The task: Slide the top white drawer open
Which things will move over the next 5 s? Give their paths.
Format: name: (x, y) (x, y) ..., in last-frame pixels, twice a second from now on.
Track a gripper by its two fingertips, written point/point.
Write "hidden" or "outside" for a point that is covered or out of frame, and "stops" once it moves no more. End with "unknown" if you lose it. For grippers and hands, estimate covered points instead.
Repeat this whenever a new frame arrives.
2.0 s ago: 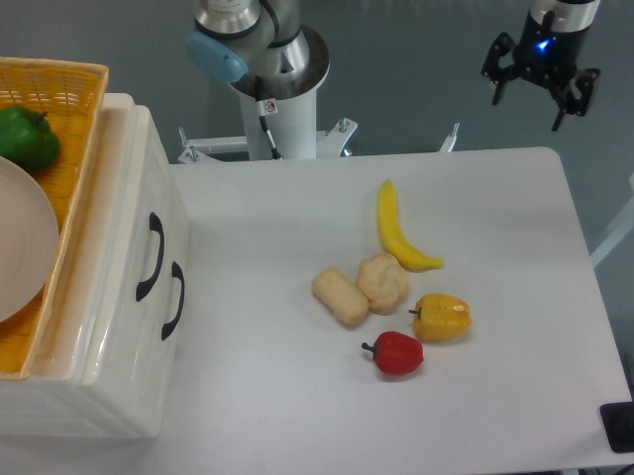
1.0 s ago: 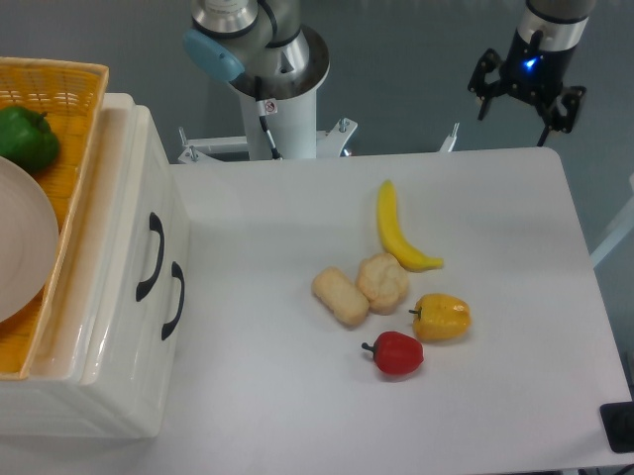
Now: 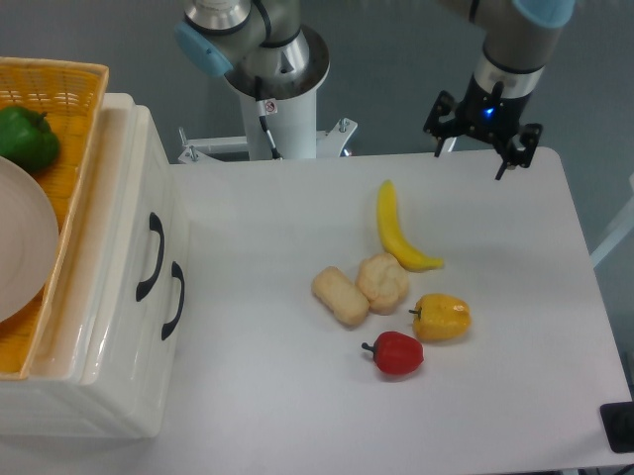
gripper: (494, 176)/(438, 155) (456, 193)/(398, 181) (436, 201)/(377, 195) (387, 215)/(327, 213) (336, 236)/(275, 236) (301, 241)/(240, 241) (274, 259)/(212, 262) (258, 265)/(196, 267) (246, 267)/(185, 267) (239, 266)/(177, 262) (231, 263)/(169, 256)

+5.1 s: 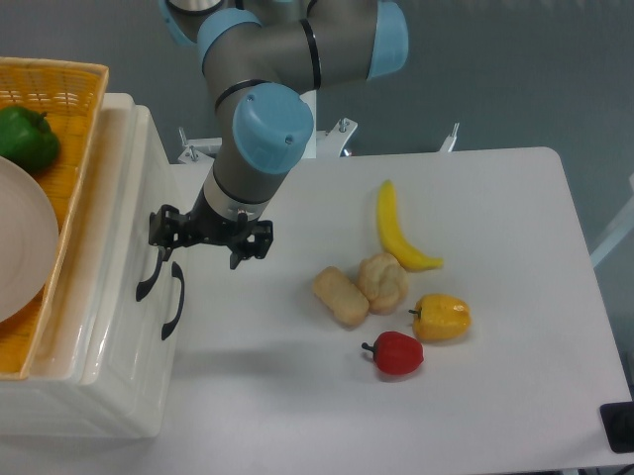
gripper: (230, 263)/(168, 256) (225, 265)/(163, 257) (223, 265)/(162, 257) (221, 266)/(160, 258) (219, 265)/(158, 257) (216, 266)/(155, 258) (214, 266)/(154, 258) (215, 268)/(155, 259) (212, 268)/(151, 259) (218, 267)/(158, 259) (225, 264)/(164, 257)

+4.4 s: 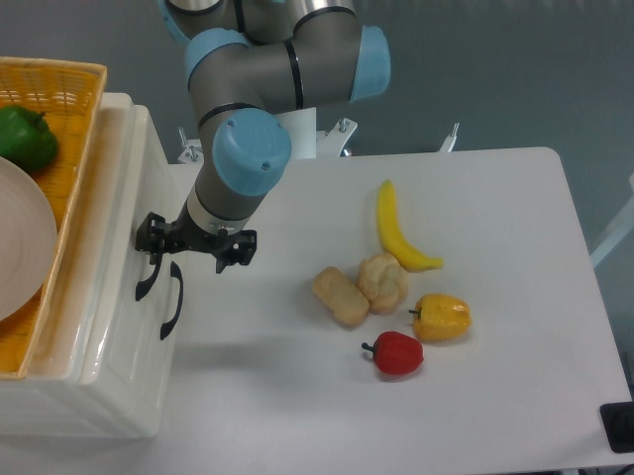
white drawer with black handle: (119, 257) (122, 257) (125, 257) (131, 257) (136, 258) (141, 258) (152, 258) (163, 258) (172, 259) (179, 259) (184, 259)
gripper: (215, 267)/(155, 259) (224, 264)/(164, 257) (227, 264)/(166, 257) (238, 263)/(178, 255) (244, 263)/(183, 256) (254, 265)/(193, 258) (276, 266)/(215, 260) (293, 265)/(233, 260) (309, 263)/(250, 261) (319, 263)/(259, 261) (325, 262)/(266, 261)

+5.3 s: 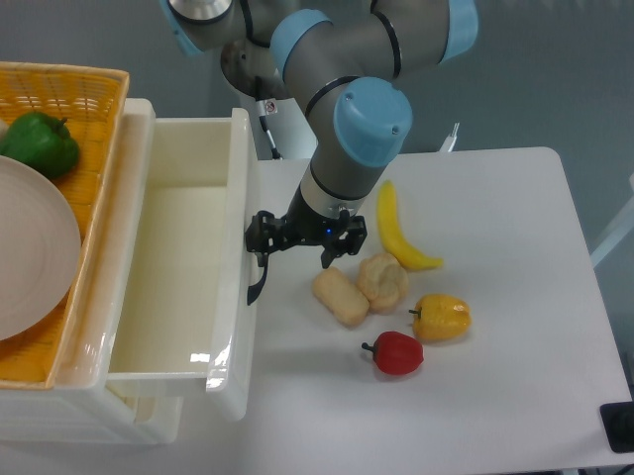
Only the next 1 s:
gripper: (322, 262)/(263, 261) (313, 265)/(255, 263) (337, 260)/(279, 258)

